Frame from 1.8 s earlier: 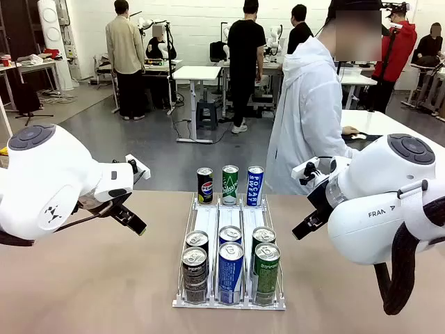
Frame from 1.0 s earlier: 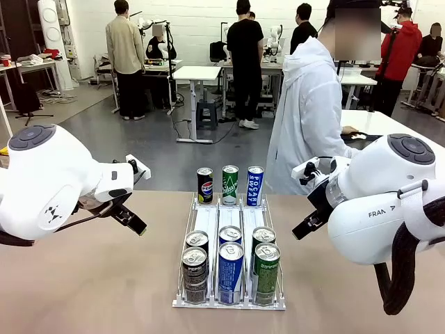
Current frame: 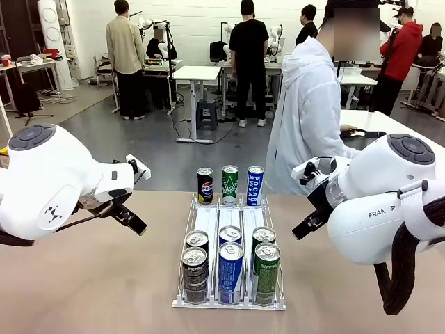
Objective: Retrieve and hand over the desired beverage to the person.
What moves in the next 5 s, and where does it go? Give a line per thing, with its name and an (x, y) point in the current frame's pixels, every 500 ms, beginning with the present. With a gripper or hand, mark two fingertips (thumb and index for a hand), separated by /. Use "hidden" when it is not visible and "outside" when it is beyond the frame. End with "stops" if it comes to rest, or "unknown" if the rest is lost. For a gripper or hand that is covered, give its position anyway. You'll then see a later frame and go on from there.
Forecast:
black serving tray: (380, 148) hidden hidden (380, 148) (380, 148) (377, 146) (371, 141) (365, 136) (353, 135) (316, 134) (267, 132)
hand on the left: outside outside outside (398, 161)/(394, 167) (398, 161)/(394, 167) (392, 159)/(390, 164) (377, 151)/(379, 157) (362, 144)/(369, 150) (327, 136)/(331, 142) (272, 127)/(272, 133) (221, 122)/(222, 127)
hand on the right: (357, 129)/(351, 133) outside outside (355, 129)/(350, 134) (355, 130)/(350, 134) (356, 128)/(351, 133) (359, 124)/(354, 128) (362, 119)/(357, 124) (368, 121)/(362, 126) (353, 127)/(345, 131) (315, 129)/(307, 132)
robot's left gripper: (143, 232)/(121, 216) (143, 228)/(121, 212) (132, 178)/(107, 159) (127, 147)/(100, 126) (129, 148)/(103, 130) (76, 103)/(71, 112) (25, 97)/(14, 110) (4, 99)/outside outside stops
robot's right gripper: (321, 220)/(297, 235) (322, 207)/(298, 222) (360, 154)/(330, 174) (391, 145)/(357, 168) (392, 141)/(359, 161) (440, 140)/(426, 134) outside outside outside stops

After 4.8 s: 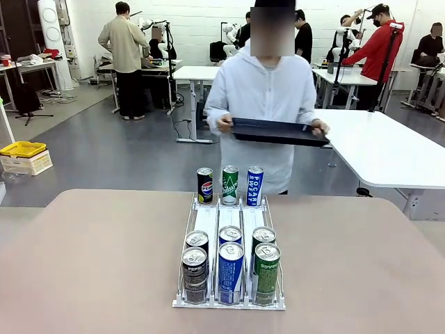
black serving tray: (277, 132) (252, 131) (232, 130) (225, 132) (218, 133) (218, 135) (225, 135) (232, 135) (232, 136) (232, 138) (233, 139)
black Pepsi can: (205, 186) (205, 186) (205, 186) (205, 186) (205, 186) (205, 186) (205, 186) (205, 186) (205, 186) (205, 185) (206, 166)
hand on the left: (232, 122)/(232, 127) (206, 120)/(207, 127) (183, 119)/(185, 127) (172, 121)/(174, 129) (162, 123)/(164, 132) (161, 125)/(164, 133) (171, 125)/(173, 133) (181, 125)/(182, 132) (204, 151)/(189, 159) (214, 169)/(194, 174) (215, 156)/(195, 159)
hand on the right: (323, 130)/(314, 132) (304, 128)/(297, 131) (287, 126)/(281, 130) (283, 125)/(276, 130) (279, 124)/(271, 131) (277, 125)/(271, 133) (278, 128)/(276, 135) (279, 130)/(281, 138) (277, 131)/(280, 139) stops

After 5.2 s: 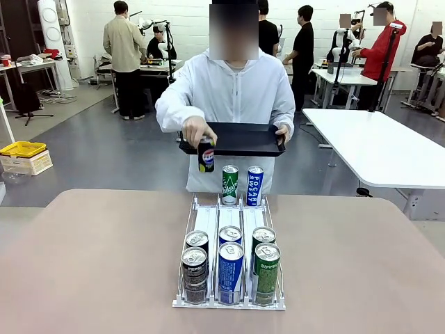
black Pepsi can: (206, 154) (208, 113) (208, 115) (207, 157) (206, 184) stops
hand on the left: (216, 143)/(195, 147) (218, 97)/(197, 102) (219, 99)/(197, 104) (217, 143)/(197, 147) (216, 172)/(197, 175) (200, 155)/(186, 166) (177, 127)/(171, 145) (177, 130)/(175, 142) (177, 132)/(178, 139) (180, 130)/(181, 137) (185, 127)/(185, 134)
robot's left gripper: outside outside outside outside outside outside (10, 111)/outside (137, 168)/(101, 171) (186, 221)/(144, 222) (187, 225)/(146, 226) (187, 225)/(146, 226)

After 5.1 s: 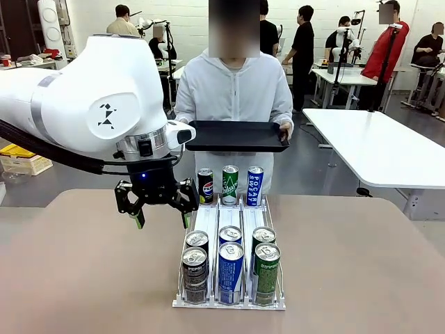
robot's left gripper: (187, 225)/(145, 226) (201, 241)/(160, 239) (210, 249)/(170, 249) (216, 259)/(176, 258) (215, 260)/(175, 258) (216, 254)/(176, 253) (213, 257)/(173, 255) (211, 258)/(172, 256) (210, 258)/(171, 256) (205, 264)/(173, 262) (201, 265)/(182, 265)

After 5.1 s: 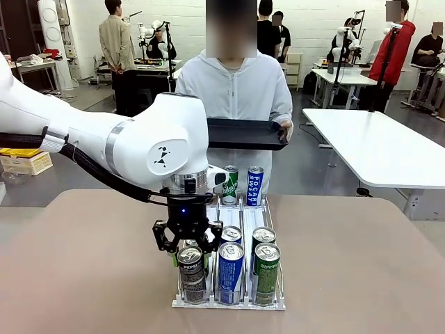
black serving tray: (234, 134) (234, 134) (234, 134) (230, 136) (228, 143) (228, 157) (228, 167) (231, 170) (231, 167) stops
black Pepsi can: (192, 274) (192, 271) (193, 240) (191, 159) (188, 125) (189, 121) (189, 122) (189, 122) (182, 125) (183, 131) (188, 137)
black Pepsi can: (196, 257) (196, 258) (196, 264) (195, 274) stops
hand on the left: outside outside outside outside (170, 127)/(167, 141) (165, 139)/(163, 154) (162, 151)/(160, 165) (163, 154)/(163, 170) (165, 151)/(163, 166) stops
hand on the right: (281, 126)/(282, 136) (281, 126)/(282, 137) (281, 125)/(282, 137) (282, 125)/(282, 139) (286, 128)/(289, 146) (289, 141)/(293, 158) (290, 148)/(295, 164) (292, 151)/(297, 168) (293, 149)/(299, 167) stops
robot's left gripper: (195, 266)/(190, 266) (205, 265)/(180, 264) (207, 231)/(179, 229) (210, 140)/(179, 138) (202, 107)/(176, 109) (202, 111)/(176, 113) (201, 111)/(176, 113) (201, 111)/(176, 113) (196, 114)/(172, 115) (185, 122)/(164, 122) (196, 130)/(176, 130)

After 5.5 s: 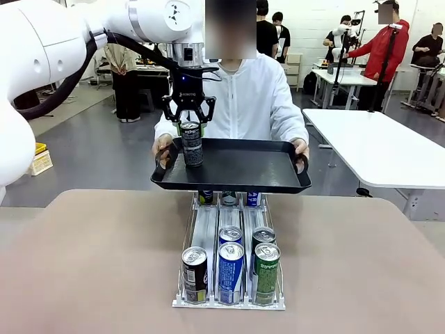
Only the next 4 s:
black serving tray: (231, 166) (232, 166) (232, 165) (232, 161) (231, 142) (230, 131) (229, 135) (230, 139) (230, 140)
black Pepsi can: (192, 144) (192, 146) (192, 144) (193, 141) (195, 124) (198, 116) (201, 122) (202, 126) (202, 127)
hand on the left: (163, 148)/(164, 163) (164, 148)/(165, 164) (163, 147)/(165, 162) (165, 143)/(167, 159) (169, 128)/(171, 141) (175, 120)/(177, 130) (181, 127)/(180, 134) (182, 132)/(180, 139) (182, 132)/(181, 139)
hand on the right: (297, 152)/(300, 166) (298, 152)/(301, 168) (298, 152)/(300, 166) (298, 148)/(300, 164) (291, 130)/(293, 144) (281, 121)/(284, 133) (277, 128)/(281, 139) (277, 131)/(285, 142) (275, 129)/(291, 141)
robot's left gripper: (202, 136)/(183, 136) (203, 139)/(182, 138) (207, 136)/(176, 135) (206, 130)/(174, 128) (203, 94)/(166, 91) (155, 112)/(128, 106) (143, 119)/(121, 115) (143, 118)/(122, 114) (61, 78)/(61, 69)

